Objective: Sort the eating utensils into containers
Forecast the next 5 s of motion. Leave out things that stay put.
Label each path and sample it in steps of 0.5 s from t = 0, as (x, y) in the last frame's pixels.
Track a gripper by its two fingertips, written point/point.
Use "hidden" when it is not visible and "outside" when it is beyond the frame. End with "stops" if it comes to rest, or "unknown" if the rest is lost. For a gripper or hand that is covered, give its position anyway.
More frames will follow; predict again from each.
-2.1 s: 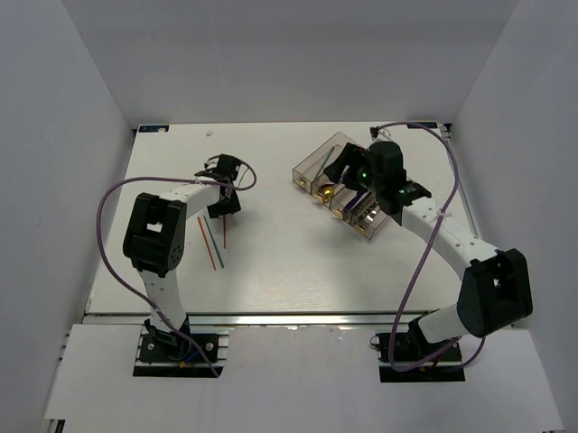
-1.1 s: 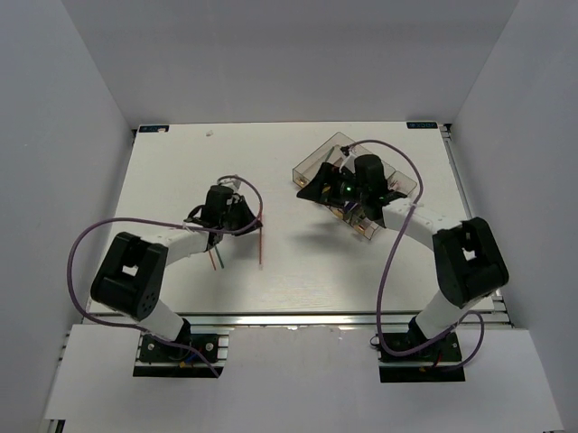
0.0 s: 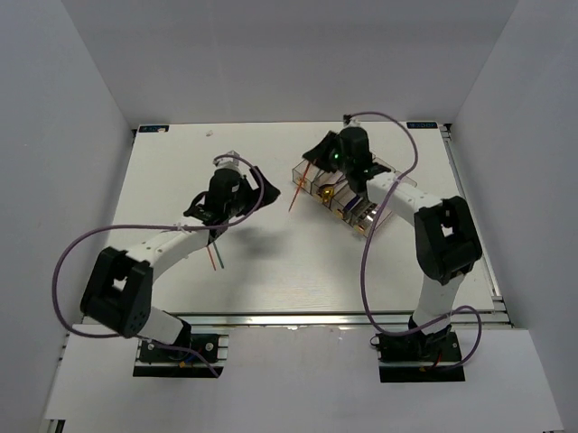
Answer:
orange chopstick: (301, 183) (325, 146) (323, 154) (319, 161) (319, 162) (319, 162) (319, 162) hidden (319, 162) stops
orange chopstick: (207, 243) (207, 243) (207, 243) (207, 243) (207, 243) (207, 242) (208, 240) (214, 240) (244, 222) (255, 218) (320, 160)
teal chopstick: (213, 242) (213, 242) (213, 242) (213, 242) (213, 242) (217, 239) (228, 232) stops
robot's left gripper: (256, 201)/(278, 192) (201, 216)/(230, 205) (188, 223)/(216, 210) (196, 238)/(211, 229) (200, 240)/(206, 236) (200, 238)/(205, 235) (203, 235)/(203, 235) (211, 228)/(211, 228) (246, 210)/(246, 210) (243, 213)/(253, 210) (216, 217)/(238, 205)
robot's right gripper: (305, 158)/(305, 158) (341, 122)/(342, 123) (327, 125)/(345, 138) (330, 121)/(353, 130) (314, 159)/(336, 164) (307, 163)/(330, 166) (302, 164)/(324, 166) (277, 175)/(293, 176) (240, 200)/(255, 197) (240, 195)/(240, 195) (339, 134)/(339, 134)

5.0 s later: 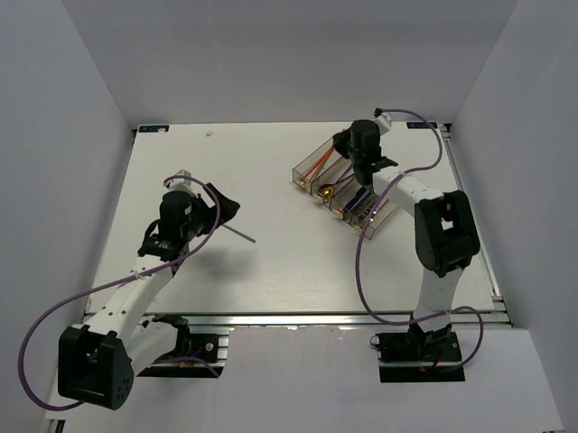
teal chopstick: (230, 229) (230, 229) (230, 229) (230, 229) (230, 229) (233, 229) (249, 233) (276, 224) (282, 221) (321, 145) (324, 152)
robot's left gripper: (217, 217)/(238, 205) (214, 222)/(236, 210) (202, 228)/(225, 212) (221, 235)/(241, 216) (230, 243)/(241, 229) (239, 233)/(240, 233) (252, 241)/(253, 240) (278, 233)/(278, 233) (270, 234)/(289, 229) (231, 227)/(259, 224) (221, 227)/(250, 226)
robot's right gripper: (335, 137)/(336, 137) (345, 130)/(346, 130) (329, 128)/(349, 141) (353, 124)/(378, 135) (347, 162)/(371, 171) (350, 160)/(374, 169) (315, 182)/(333, 187) (271, 211)/(287, 212) (273, 208)/(273, 208) (331, 121)/(331, 121) (327, 137)/(333, 141)

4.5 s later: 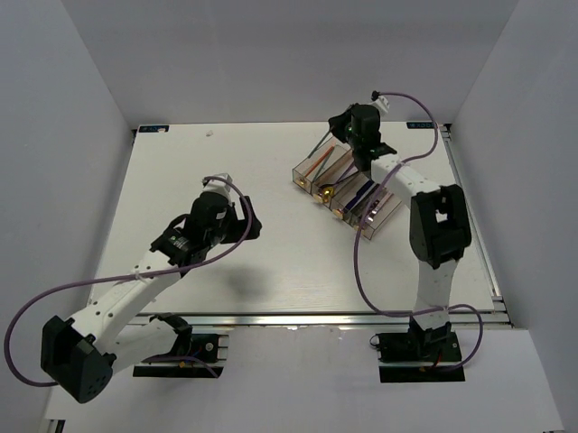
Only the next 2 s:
teal chopstick: (324, 138) (324, 153) (324, 164) stops
robot's left gripper: (231, 227)/(259, 224) (221, 227)/(250, 226) (189, 224)/(220, 215) (157, 200)/(188, 185) (147, 212)/(178, 196)
robot's right gripper: (331, 121)/(331, 121) (327, 137)/(333, 141) (331, 117)/(355, 129) (394, 167)/(428, 171) (390, 210)/(423, 209)

